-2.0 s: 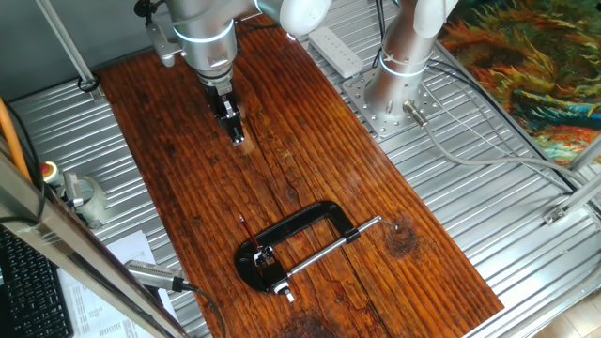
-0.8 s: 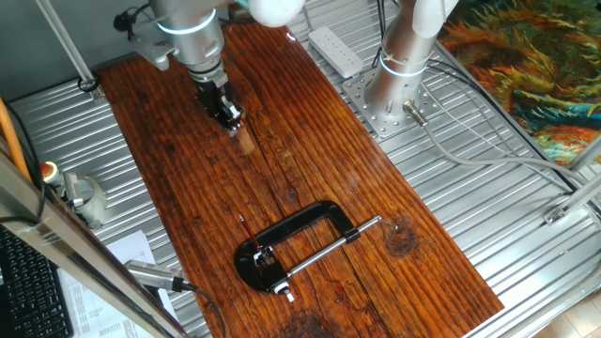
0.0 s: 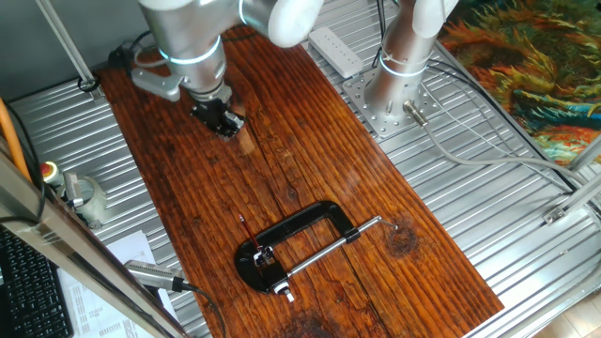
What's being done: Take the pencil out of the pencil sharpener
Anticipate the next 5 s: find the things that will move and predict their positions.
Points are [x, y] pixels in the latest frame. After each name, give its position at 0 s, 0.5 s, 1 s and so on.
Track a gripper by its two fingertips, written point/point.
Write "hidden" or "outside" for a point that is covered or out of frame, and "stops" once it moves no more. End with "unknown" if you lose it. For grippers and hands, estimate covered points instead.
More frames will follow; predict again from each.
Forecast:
gripper: [225, 137]/[225, 137] [219, 150]/[219, 150] [214, 168]/[214, 168] [216, 185]/[216, 185] [215, 191]/[215, 191] [215, 192]/[215, 192] [216, 191]/[216, 191] [216, 192]/[216, 192] [213, 208]/[213, 208] [214, 215]/[214, 215] [221, 223]/[220, 224]

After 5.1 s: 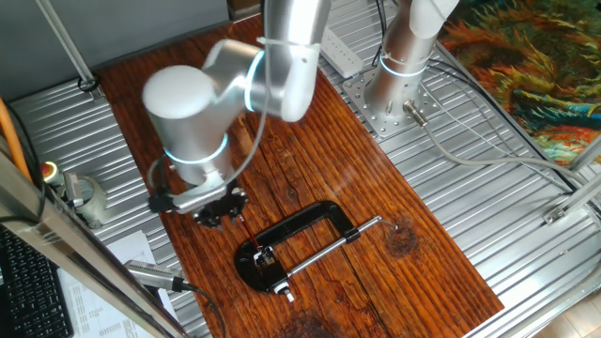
gripper: [227, 223]/[222, 225] [235, 218]/[227, 221] [235, 219]/[227, 222] [234, 221]/[226, 223] [240, 223]/[232, 226] [250, 227]/[243, 230] [256, 232]/[248, 235] stops

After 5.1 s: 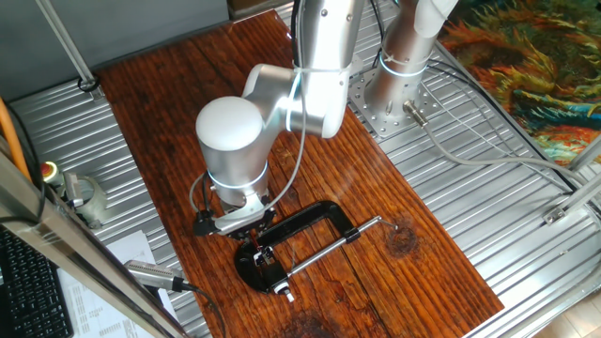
gripper: [256, 234]/[248, 237] [256, 235]/[249, 238] [256, 235]/[249, 239] [254, 236]/[252, 237] [254, 236]/[252, 237] [253, 236]/[251, 237] [252, 235]/[250, 236] [251, 234]/[249, 235] [249, 231]/[247, 233] [247, 229]/[245, 230] [245, 226]/[243, 227]

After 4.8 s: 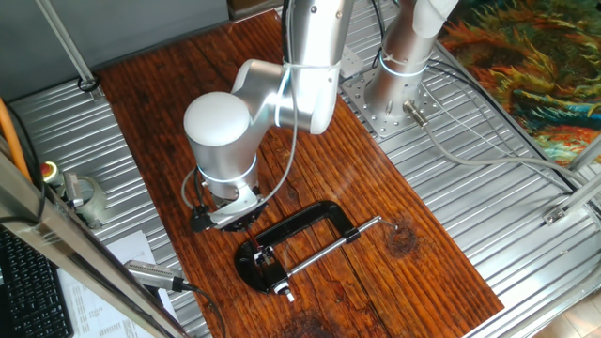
red pencil: [250, 234] [249, 232] [248, 230] [247, 227] [247, 223] [245, 214] [241, 206] [238, 205] stops
gripper: [246, 227]/[244, 228] [244, 224]/[242, 225] [242, 220]/[240, 222] [239, 216]/[237, 217] [237, 210]/[235, 211] [234, 201]/[232, 203] [232, 194]/[230, 195] stops

